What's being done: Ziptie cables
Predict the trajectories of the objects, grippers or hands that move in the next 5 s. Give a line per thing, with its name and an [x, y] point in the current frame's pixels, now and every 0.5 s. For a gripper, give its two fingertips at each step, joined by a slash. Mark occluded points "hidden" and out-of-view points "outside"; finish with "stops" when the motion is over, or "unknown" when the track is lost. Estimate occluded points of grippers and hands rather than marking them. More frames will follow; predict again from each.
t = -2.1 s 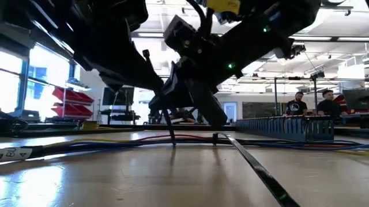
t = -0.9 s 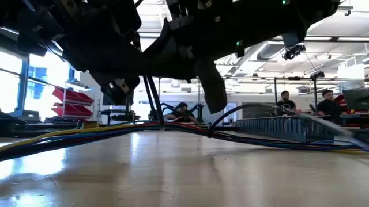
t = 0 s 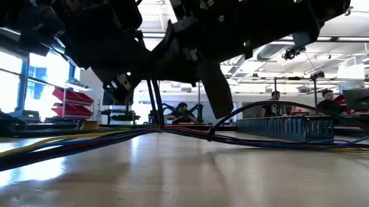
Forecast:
multicolored cable bundle: [179, 131] [179, 128] [179, 127] [177, 128] [176, 135] [176, 142] [176, 141] [176, 140] [176, 140] [177, 141] [182, 139]
black zip tie: [153, 95] [155, 93] [153, 91] [143, 88] [139, 95] [137, 103] [135, 102] [134, 100] [135, 100] [142, 105] [152, 111]
black zip tie: [277, 103] [271, 106] [274, 102] [272, 102] [272, 106] [276, 107] [275, 112] [272, 119] [270, 124] [256, 131] [196, 154]
left gripper: [153, 71]/[155, 67] [152, 69]/[154, 64] [152, 68]/[154, 63] [140, 67]/[142, 62] [135, 78]/[136, 73] [134, 81]/[134, 74] [134, 81]/[134, 74] [135, 82]/[135, 76] [137, 83]/[138, 78] [146, 88]/[147, 82] [160, 98]/[162, 94]
right gripper: [144, 62]/[145, 75] [142, 59]/[144, 69] [141, 57]/[142, 67] [132, 55]/[135, 64] [131, 62]/[133, 70] [138, 81]/[140, 96] [140, 86]/[141, 101] [137, 81]/[138, 91] [140, 77]/[142, 84] [165, 69]/[168, 80] [164, 54]/[176, 70]

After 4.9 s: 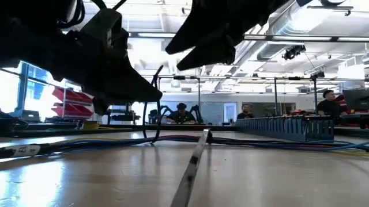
black zip tie: [152, 111] [153, 110] [149, 110] [144, 111] [137, 112] [132, 112] [129, 112] stops
black zip tie: [197, 154] [189, 154] [190, 153] [194, 154] [201, 156] [229, 154] [242, 154] [244, 153] [252, 151] [256, 147] [258, 143]
left gripper: [160, 98]/[162, 94] [161, 98]/[163, 94] [161, 99]/[163, 95] [155, 86]/[156, 78] [145, 66]/[145, 50] [141, 81]/[143, 70] [140, 89]/[142, 83] stops
right gripper: [167, 51]/[178, 68] [149, 64]/[166, 76] [152, 76]/[159, 83] [150, 79]/[153, 85] [145, 77]/[148, 83] [139, 71]/[142, 77] [137, 68]/[139, 75] [145, 64]/[149, 75] [151, 55]/[154, 68] [152, 60]/[156, 70] [153, 68]/[157, 76]

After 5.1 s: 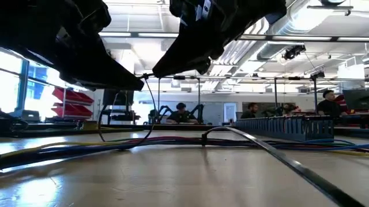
multicolored cable bundle: [175, 141] [175, 141] [175, 141] [171, 135] [167, 128] [167, 127] [166, 127] [166, 127] [159, 135] [161, 141] [161, 141]
black zip tie: [128, 112] [128, 112] [129, 113] [138, 106] [149, 98] [165, 94] [181, 91] [182, 88] [210, 122] [199, 89] [207, 110]
black zip tie: [258, 143] [256, 147] [254, 151] [241, 150] [225, 147] [233, 144] [241, 140] [239, 141] [159, 138] [166, 144] [166, 146]
left gripper: [141, 89]/[143, 83] [147, 86]/[149, 81] [153, 84]/[155, 79] [146, 95]/[149, 90] [135, 110]/[139, 105] [135, 108]/[139, 103] [135, 106]/[138, 101] [135, 105]/[139, 101] [114, 121]/[121, 117] [114, 124]/[121, 118] [94, 110]/[108, 112]
right gripper: [153, 70]/[157, 77] [154, 70]/[158, 77] [154, 70]/[158, 77] outside outside outside [145, 97]/[155, 104] [145, 95]/[151, 102] [265, 151]/[271, 156] [278, 98]/[287, 103] [182, 65]/[195, 88]

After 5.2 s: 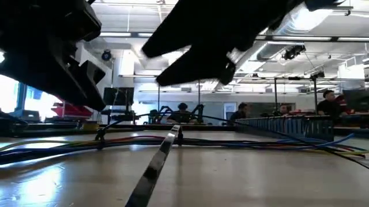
multicolored cable bundle: [161, 141] [161, 141] [161, 141] [160, 141] [164, 141] [170, 143] stops
black zip tie: [210, 118] [208, 120] [210, 117] [210, 117] [208, 124] [210, 123] [212, 117] [215, 112] [216, 108] stops
black zip tie: [166, 147] [167, 146] [163, 137] [163, 135] [192, 138] [250, 138] [262, 139] stops
slotted cable duct: [277, 128] [277, 128] [277, 128] [277, 128] [277, 128] [277, 128] [277, 128] [277, 128] [275, 128] [272, 127] [230, 119]
left gripper: [86, 105]/[103, 110] [87, 130]/[106, 129] [98, 135]/[112, 131] [101, 136]/[109, 133] [94, 140]/[100, 138] [97, 137]/[104, 134] [103, 125]/[109, 122] [109, 112]/[114, 109] [116, 99]/[120, 95] [122, 86]/[126, 81] [129, 50]/[132, 44]
right gripper: [144, 52]/[159, 82] [118, 127]/[128, 133] [116, 130]/[122, 133] [116, 127]/[122, 130] [144, 138]/[150, 140] [153, 143]/[160, 146] [190, 136]/[199, 138] [235, 126]/[247, 126] [261, 122]/[272, 121] [256, 127]/[264, 126] [239, 114]/[246, 115]

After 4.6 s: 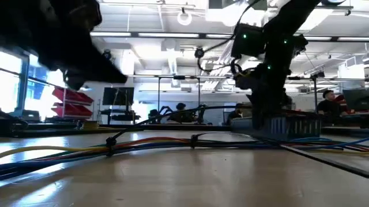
multicolored cable bundle: [172, 143] [172, 143] [172, 143] [172, 142] [172, 142] [166, 142] [163, 143] [163, 143] [163, 142] [156, 142] [167, 117]
black zip tie: [216, 108] [216, 108] [216, 106] [217, 106] [218, 105] [162, 80] [140, 66] [165, 70] [165, 86] [88, 87] [106, 77]
black zip tie: [262, 140] [262, 140] [262, 140] [260, 140] [259, 140] [256, 139] [254, 138] [254, 138] [254, 138] [240, 121] [209, 99]
slotted cable duct: [271, 127] [220, 117] [205, 113] [205, 123] [205, 127] stops
left gripper: [123, 83]/[127, 78] [130, 41]/[133, 35] [128, 48]/[131, 42] [77, 38]/[82, 29] [69, 106]/[77, 100] [57, 147]/[68, 145] [46, 148]/[58, 146] [49, 157]/[61, 156] [42, 161]/[60, 156] [22, 158]/[36, 153] [63, 110]/[72, 105]
right gripper: [255, 128]/[263, 127] [235, 111]/[242, 112] [225, 104]/[232, 106] [211, 75]/[215, 78] [217, 53]/[221, 56] [232, 58]/[236, 62] [237, 66]/[240, 70] [237, 67]/[240, 71] [251, 88]/[263, 89] [277, 132]/[293, 140] [312, 143]/[324, 148]

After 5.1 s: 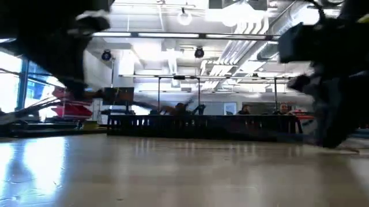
multicolored cable bundle: [170, 110] [182, 113] [193, 115] [198, 124] [205, 128] [210, 129] stops
black zip tie: [115, 75] [142, 85] [168, 96] [159, 93] [160, 85] [157, 71] [152, 76] [151, 83] [150, 86] stops
black zip tie: [202, 95] [205, 101] [209, 106] [186, 87] [206, 93] [208, 70] [206, 75] [205, 70] [205, 69] [213, 93] [224, 129]
left gripper: [75, 98]/[83, 94] [107, 106]/[112, 103] [138, 114]/[142, 113] [140, 116]/[147, 112] [153, 97]/[159, 95] [144, 57]/[150, 54] [106, 63]/[111, 59] [100, 64]/[104, 60] [121, 74]/[126, 71] [122, 76]/[128, 72] [112, 73]/[117, 69]
right gripper: [320, 144]/[330, 147] [299, 116]/[306, 119] [278, 89]/[283, 91] [290, 88]/[295, 90] [299, 110]/[305, 111] [308, 96]/[316, 100] [270, 51]/[297, 56] [292, 85]/[302, 88] [254, 74]/[260, 79] [210, 96]/[217, 101] [195, 132]/[203, 136]

